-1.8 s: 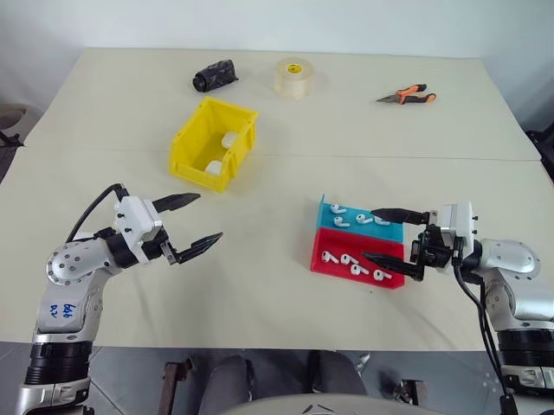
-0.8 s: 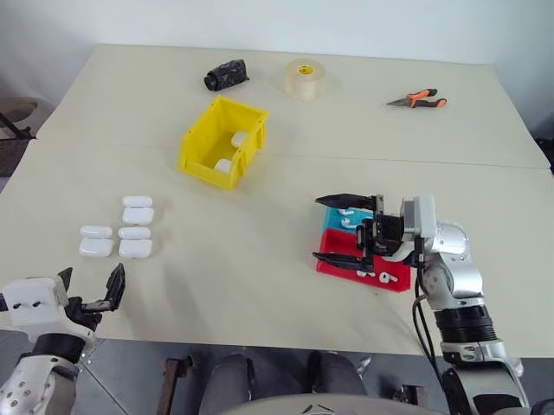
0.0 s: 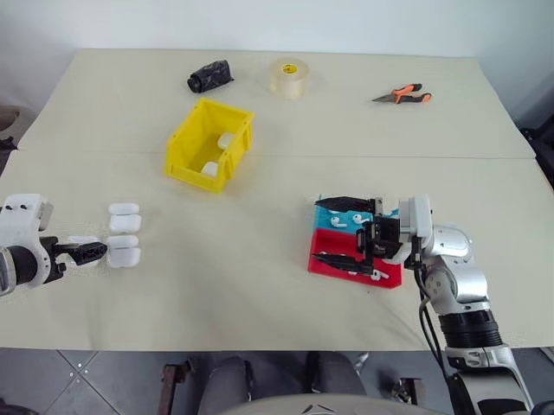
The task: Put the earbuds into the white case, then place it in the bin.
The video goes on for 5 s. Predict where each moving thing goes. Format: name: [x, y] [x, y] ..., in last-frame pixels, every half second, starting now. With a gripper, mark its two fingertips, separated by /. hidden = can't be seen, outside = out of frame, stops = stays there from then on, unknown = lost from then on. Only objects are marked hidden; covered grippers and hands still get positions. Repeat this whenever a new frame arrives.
white earbud case: [82, 251] [80, 252] [78, 248] [87, 214] [228, 227] [306, 243] [317, 252] stops
left gripper: [97, 246]/[108, 248] [94, 251]/[106, 258] [91, 247]/[104, 253] [85, 218]/[117, 223] [223, 215]/[247, 243] [304, 223]/[322, 265] [315, 232]/[331, 275] stops
right gripper: [314, 202]/[311, 254] [308, 201]/[303, 252] [311, 199]/[305, 250] [317, 199]/[312, 247] [394, 216]/[377, 260] [428, 241]/[409, 283] [410, 259]/[395, 289] [390, 270]/[378, 296] [384, 274]/[376, 292] [383, 275]/[378, 287] [382, 273]/[374, 290]

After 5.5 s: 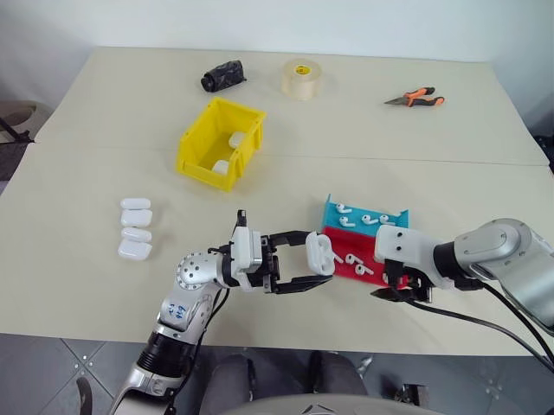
white earbud case: [319, 253] [319, 252] [319, 251] [319, 250] [316, 251] [312, 248] [314, 238] [319, 232] [323, 227] stops
white earbud: [363, 270] [363, 270] [362, 271] [361, 271] [368, 268] [373, 245] [363, 210] [348, 209] [333, 207] [333, 211] [334, 215]
left gripper: [317, 233]/[333, 277] [317, 232]/[333, 276] [316, 231]/[333, 274] [316, 230]/[333, 273] [313, 231]/[330, 274] [309, 229]/[325, 272] [312, 221]/[327, 261] [316, 217]/[333, 257] [320, 214]/[338, 253] stops
right gripper: [382, 271]/[370, 293] [370, 269]/[362, 286] [364, 268]/[358, 280] [360, 268]/[356, 276] [366, 263]/[362, 272] [370, 239]/[366, 250] [360, 203]/[355, 215] [346, 201]/[340, 212] [332, 199]/[325, 210] [331, 196]/[323, 217] [331, 193]/[320, 226]

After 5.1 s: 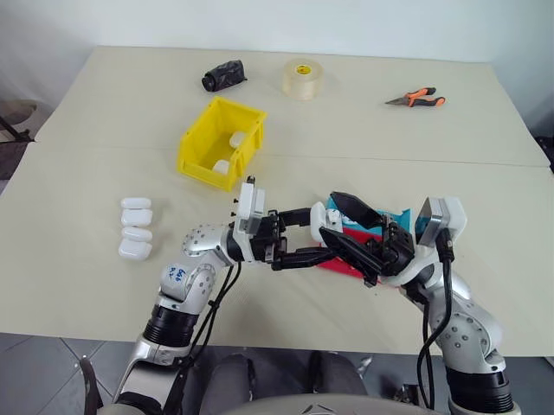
white earbud case: [325, 225] [319, 238] [310, 256] [313, 260] [313, 259] [313, 259] [315, 256] [312, 236] [310, 216] [311, 210] [310, 206]
white earbud: [334, 216] [324, 229] [315, 246] [319, 251] [318, 249] [318, 249] [319, 247] [316, 228] [313, 208] [315, 202] [314, 198]
white earbud: hidden hidden [389, 220] [388, 218] [388, 218] [385, 215] [385, 212] [363, 200] [334, 193] [324, 203] [318, 211]
left gripper: [321, 213]/[340, 252] [315, 222]/[332, 263] [307, 235]/[322, 279] [311, 238]/[325, 284] [312, 238]/[326, 281] [312, 238]/[326, 281] [312, 235]/[327, 279] [309, 219]/[324, 259] [306, 201]/[322, 237] [308, 198]/[325, 232] [306, 195]/[323, 227]
right gripper: [331, 193]/[319, 228] [362, 200]/[353, 237] [398, 208]/[390, 246] [396, 195]/[382, 224] [391, 195]/[380, 225] [385, 206]/[381, 218] [384, 206]/[380, 215] [363, 195]/[358, 205] [335, 187]/[328, 200] [325, 198]/[319, 210] [321, 202]/[315, 223]

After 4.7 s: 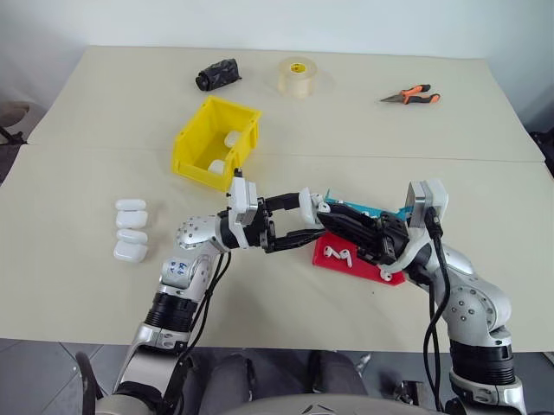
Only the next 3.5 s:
white earbud case: [312, 208] [308, 204] [303, 211] [291, 219] [279, 226] [247, 200] [228, 177] [209, 153]
left gripper: [308, 197]/[325, 230] [304, 194]/[322, 226] [299, 198]/[315, 232] [288, 204]/[302, 237] [276, 210]/[288, 242] [243, 197]/[261, 228] [226, 188]/[245, 220] [209, 178]/[230, 213]
right gripper: [324, 203]/[317, 214] [319, 201]/[313, 229] [324, 209]/[319, 232] [329, 213]/[326, 228] [335, 217]/[333, 225] [344, 201]/[336, 225] [351, 194]/[338, 228] [358, 188]/[341, 232]

